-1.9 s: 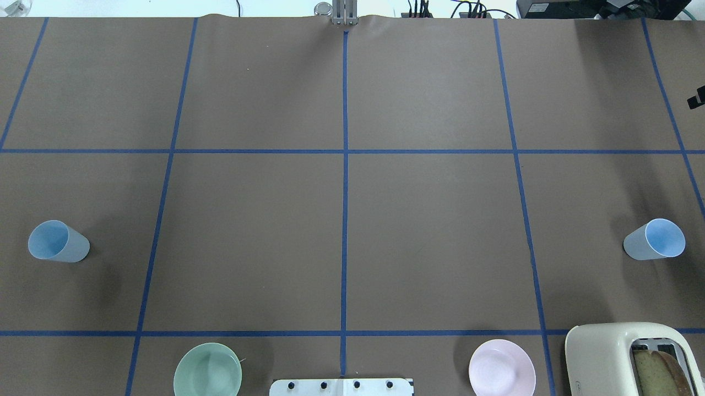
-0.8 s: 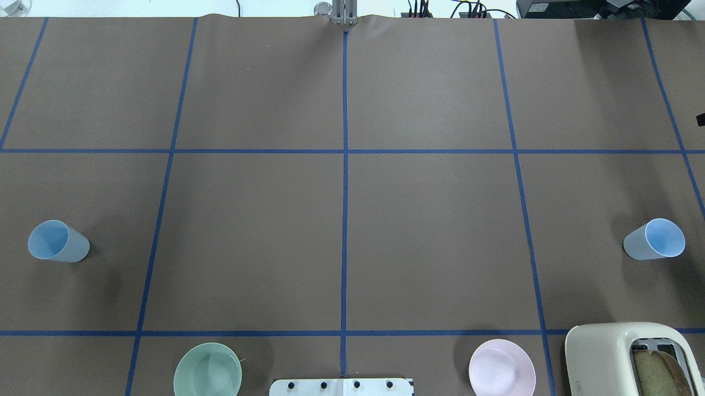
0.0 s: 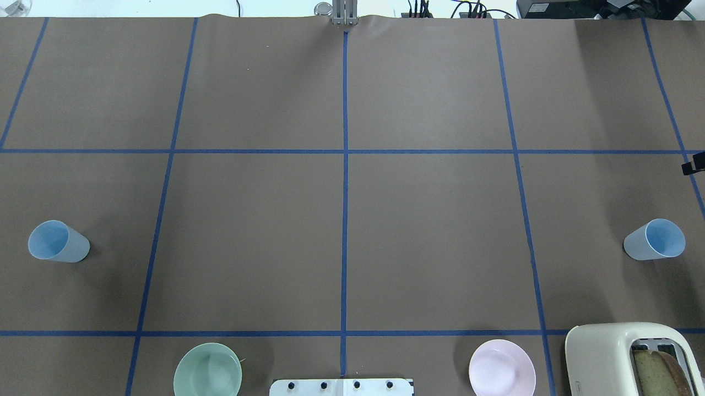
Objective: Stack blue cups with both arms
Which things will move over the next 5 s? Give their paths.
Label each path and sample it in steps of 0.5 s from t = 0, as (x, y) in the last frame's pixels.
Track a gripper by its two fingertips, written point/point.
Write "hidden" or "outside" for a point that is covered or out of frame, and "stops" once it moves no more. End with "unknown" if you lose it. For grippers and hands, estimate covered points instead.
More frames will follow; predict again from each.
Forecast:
light blue cup: (58, 241) (58, 241) (58, 241) (58, 241) (58, 241) (58, 241) (58, 241) (73, 235) (97, 222) (139, 193) (185, 170)
robot's left gripper: outside outside/(12, 199) outside/(34, 217) (6, 221)/(44, 225) (8, 226)/(46, 231) (15, 232)/(52, 238) (30, 235)/(52, 239) (51, 236)/(52, 237) (82, 221)/(83, 221) (122, 193)/(123, 193) (167, 168)/(168, 168)
robot's right gripper: (691, 168)/outside (690, 184)/outside (695, 196)/outside (694, 205)/outside (692, 208)/outside (692, 208)/outside (692, 208)/outside (691, 208)/outside (679, 214)/outside (673, 229)/outside (674, 240)/outside

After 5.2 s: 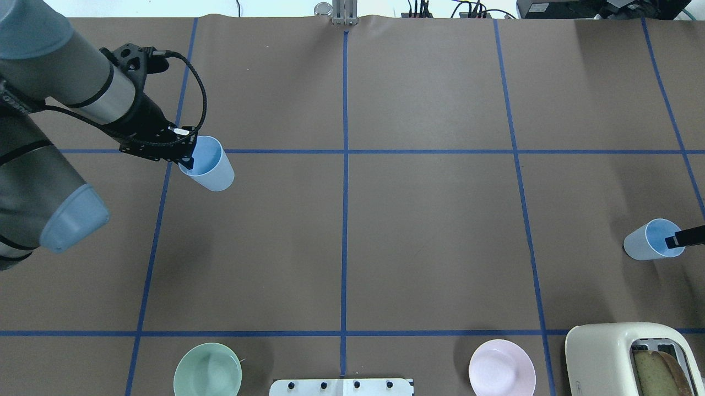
light blue cup: (206, 163) (254, 180) (279, 196) (306, 210) (334, 223) (345, 229) stops
light blue cup: (654, 240) (654, 240) (653, 237) (637, 196) (622, 155) (607, 116) (586, 95) (560, 91) (484, 116) (416, 149) (375, 170)
robot's left gripper: (190, 165)/(191, 165) (241, 183)/(242, 183) (261, 197)/(263, 197) (297, 219)/(298, 218) (323, 228)/(324, 227) (328, 230)/(329, 229) (329, 228)/(332, 228) (301, 217)/(334, 213) (196, 149)/(238, 149) (62, 86)/(104, 91) outside/(6, 85)
robot's right gripper: (673, 242)/outside (669, 246)/(704, 241) (671, 242)/(681, 240) (663, 216)/(664, 216) (643, 162)/(645, 162) (625, 113)/(626, 114) (615, 88)/(616, 88) (587, 87)/(588, 88) (504, 120)/(506, 121) (437, 154)/(438, 155) (394, 173)/(395, 173)

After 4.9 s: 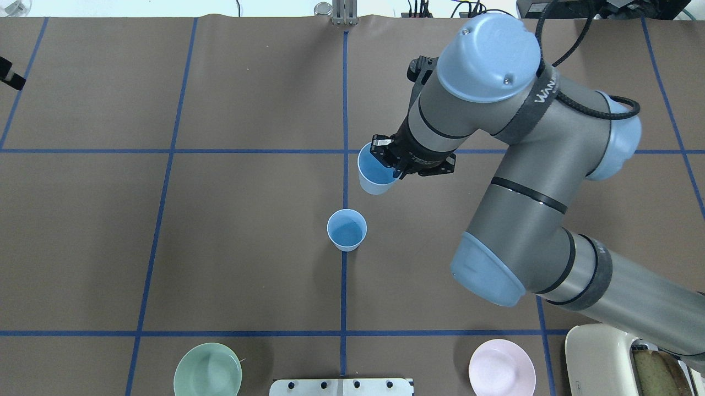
light blue cup: (378, 168) (356, 183) (344, 202) (344, 214) (345, 215) (345, 216) (348, 228) stops
robot's left gripper: outside/(17, 84) outside outside outside outside outside outside outside outside outside outside
robot's right gripper: (398, 172)/(400, 173) (375, 186)/(377, 186) (364, 204)/(365, 204) (366, 217)/(367, 217) (365, 217)/(366, 218) (362, 212)/(368, 214) (346, 203)/(382, 210) (407, 129)/(456, 137) (565, 72)/(614, 69) outside outside

